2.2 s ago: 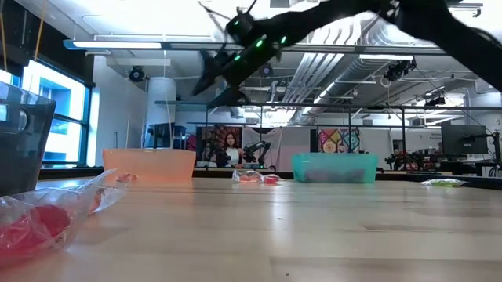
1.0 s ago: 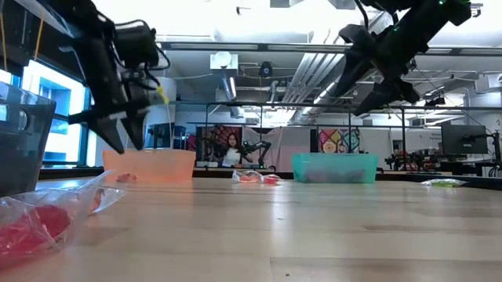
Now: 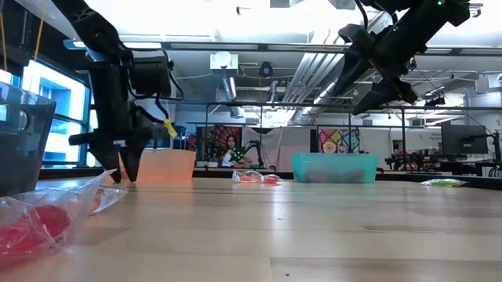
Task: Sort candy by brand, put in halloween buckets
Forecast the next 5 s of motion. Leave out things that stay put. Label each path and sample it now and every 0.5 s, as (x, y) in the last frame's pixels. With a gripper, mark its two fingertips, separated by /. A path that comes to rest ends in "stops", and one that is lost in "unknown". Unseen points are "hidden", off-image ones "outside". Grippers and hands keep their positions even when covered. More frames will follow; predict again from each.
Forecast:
red wrapped candy: (125, 178) (128, 175) (129, 174) (129, 174) (130, 174) (167, 94) (165, 117) (160, 139) (157, 154) (156, 160) (156, 160)
robot's left gripper: (120, 182)/(133, 182) (150, 152)/(150, 152) (128, 149)/(137, 145) (117, 170)/(137, 166) (126, 175)/(140, 173) (168, 94)/(168, 94) (154, 123)/(154, 123) (156, 131)/(162, 129) (195, 75)/(195, 59) (155, 100)/(136, 78) (118, 163)/(94, 152)
robot's right gripper: (334, 97)/(353, 115) (334, 97)/(353, 115) (334, 97)/(352, 115) (334, 97)/(352, 114) (333, 97)/(352, 114) (333, 97)/(352, 114) (331, 94)/(349, 112) (330, 94)/(350, 113) (330, 70)/(347, 98) (376, 52)/(392, 86) (403, 56)/(412, 90)

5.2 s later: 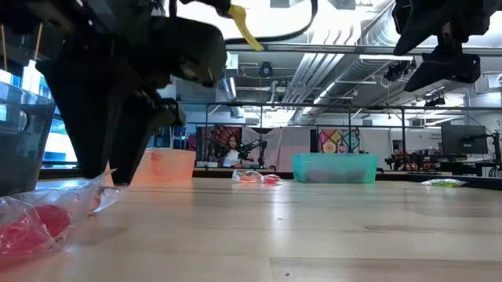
orange-red wrapped candy: (93, 200) (99, 196) (151, 114) (164, 102) hidden hidden hidden hidden hidden hidden hidden
orange wrapped candy: (247, 177) (247, 177) (247, 177) (247, 177) (247, 177) (247, 177) (247, 177) (247, 177) (245, 177) (218, 132) (174, 126)
robot's left gripper: (119, 185)/(94, 179) (118, 198)/(112, 198) (194, 71)/(194, 71) (164, 93)/(164, 93) (146, 143)/(149, 143) (202, 110)/(209, 104) (241, 143)/(249, 141) (236, 169)/(245, 168) (237, 175)/(241, 174) (229, 111)/(229, 111) (156, 125)/(156, 125)
robot's right gripper: (399, 57)/(409, 90) (400, 64)/(410, 94) (403, 67)/(411, 96) (383, 71)/(398, 97) (362, 78)/(385, 101) (365, 85)/(384, 106) (366, 85)/(385, 106) (362, 84)/(383, 106) stops

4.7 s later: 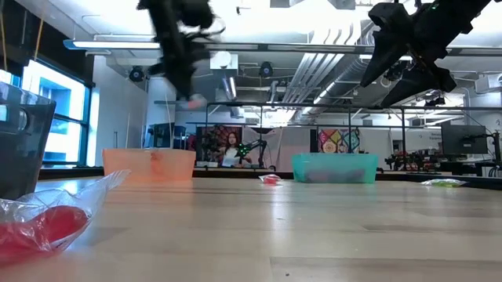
orange wrapped candy: (192, 103) (158, 146) (144, 175) stops
pink-red candy in clear wrapper: (45, 221) (45, 221) (45, 221) (45, 221) (45, 221) (115, 199) (184, 178) (235, 174) (245, 183) stops
robot's left gripper: (190, 101)/(190, 101) (160, 128)/(164, 128) (183, 103)/(191, 89) (159, 71)/(128, 42) (151, 131)/(71, 109) (138, 193)/(65, 185) (126, 163)/(125, 163) (219, 68)/(219, 68) (235, 123)/(233, 122) (246, 158)/(237, 158) (238, 184)/(230, 183)
robot's right gripper: (364, 88)/(383, 106) (362, 88)/(381, 105) (363, 88)/(381, 105) (364, 89)/(380, 105) (373, 93)/(387, 109) (375, 95)/(388, 110) (375, 95)/(388, 110) (372, 95)/(385, 109) (368, 93)/(386, 109) (363, 93)/(385, 111) (355, 108)/(378, 125)

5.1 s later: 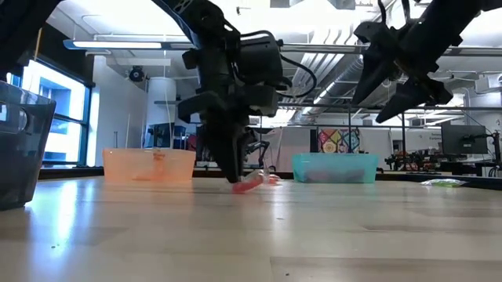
pink-red candy in clear wrapper: (248, 183) (227, 98) (171, 142) hidden hidden hidden hidden hidden hidden hidden hidden
green wrapped candy: hidden hidden hidden hidden hidden hidden hidden hidden hidden (410, 168) (325, 153)
robot's left gripper: (237, 183)/(234, 182) (218, 108)/(218, 108) (156, 137)/(156, 137) (157, 138)/(161, 137) (187, 106)/(194, 94) (217, 66)/(224, 48) (218, 64)/(226, 46) (220, 51)/(228, 30) (220, 51)/(228, 30) outside outside
robot's right gripper: (355, 106)/(377, 123) (358, 98)/(378, 115) (354, 95)/(374, 113) (337, 85)/(358, 104) outside outside outside outside outside (377, 163)/(376, 163) (221, 86)/(221, 86)

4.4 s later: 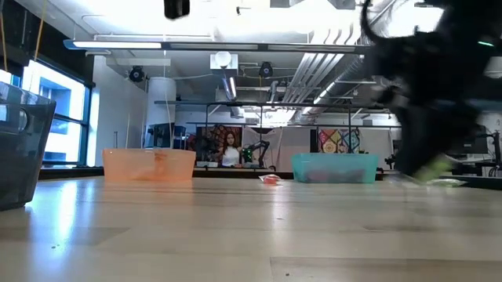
green wrapped candy: (428, 171) (342, 156) (257, 140) (172, 125) hidden hidden hidden hidden hidden hidden hidden
robot's left gripper: outside outside outside outside outside outside (241, 68)/(251, 55) (251, 161)/(262, 153) (265, 151)/(275, 146) (262, 168)/(272, 164) (271, 160)/(281, 157)
robot's right gripper: (410, 181)/(410, 181) (241, 92)/(241, 92) (175, 101)/(175, 101) (165, 120)/(166, 121) (166, 114)/(181, 126) (254, 120)/(260, 129) (336, 82)/(347, 104) (345, 79)/(359, 103) (343, 87)/(358, 109) stops

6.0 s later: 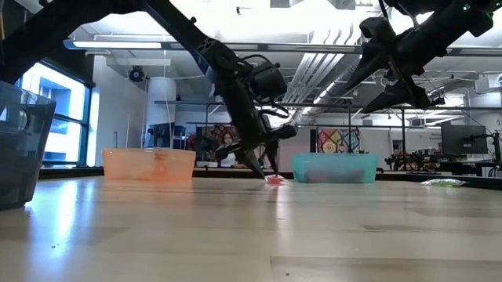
red wrapped candy: (275, 179) (275, 175) (229, 104) (160, 124) (163, 170) stops
robot's left gripper: (266, 177)/(277, 174) (273, 179)/(274, 179) (229, 103)/(229, 103) (159, 121)/(159, 121) (170, 121)/(179, 116) (198, 50)/(198, 48) (150, 43)/(150, 43) (146, 46)/(146, 46) stops
robot's right gripper: (347, 91)/(363, 113) (347, 91)/(363, 113) (349, 92)/(365, 114) (348, 94)/(364, 115) (348, 94)/(364, 115) (348, 93)/(365, 115) (346, 89)/(351, 97) (374, 58)/(374, 59) (392, 44)/(392, 44) (398, 136)/(398, 136) (414, 167)/(414, 167)

